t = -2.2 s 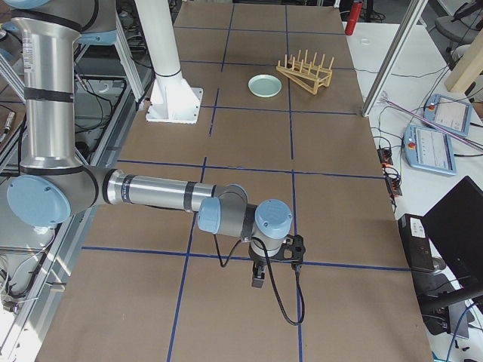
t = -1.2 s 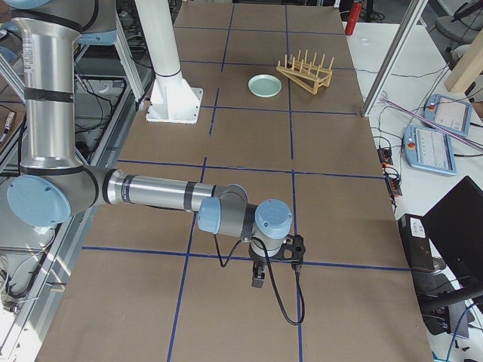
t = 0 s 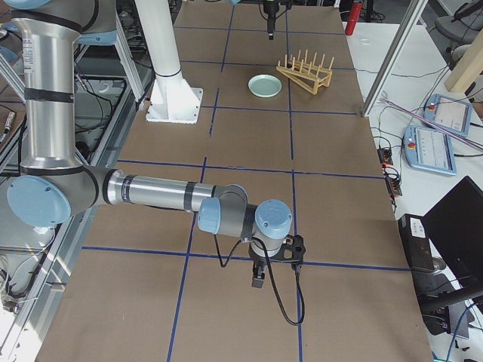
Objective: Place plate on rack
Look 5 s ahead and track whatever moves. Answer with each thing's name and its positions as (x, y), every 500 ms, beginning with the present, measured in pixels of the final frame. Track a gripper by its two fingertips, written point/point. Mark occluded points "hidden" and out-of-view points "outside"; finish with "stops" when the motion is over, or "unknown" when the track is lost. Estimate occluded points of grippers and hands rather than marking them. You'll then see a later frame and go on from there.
pale green plate: (265, 86) (265, 86) (265, 86) (265, 86) (266, 82) (269, 72) (272, 61) (281, 46) (299, 23) (312, 14) (317, 23)
right gripper: (271, 40)/(271, 35) (267, 65)/(267, 59) (263, 89)/(263, 82) (263, 96)/(263, 89) (264, 94)/(264, 88) (269, 80)/(268, 75) (273, 67)/(272, 63) (275, 58)/(275, 55) outside outside outside

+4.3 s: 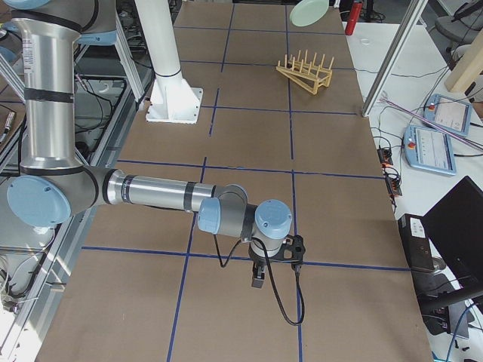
pale green plate: (309, 11) (315, 19) (320, 28) (324, 35) (323, 41) (322, 48) (322, 52) (322, 55) (322, 58) stops
right gripper: outside outside outside (327, 17)/(329, 16) (327, 24)/(329, 23) (326, 31)/(328, 29) (326, 36)/(328, 34) (324, 40)/(328, 35) (322, 44)/(329, 35) (319, 48)/(329, 35) (317, 46)/(324, 36)

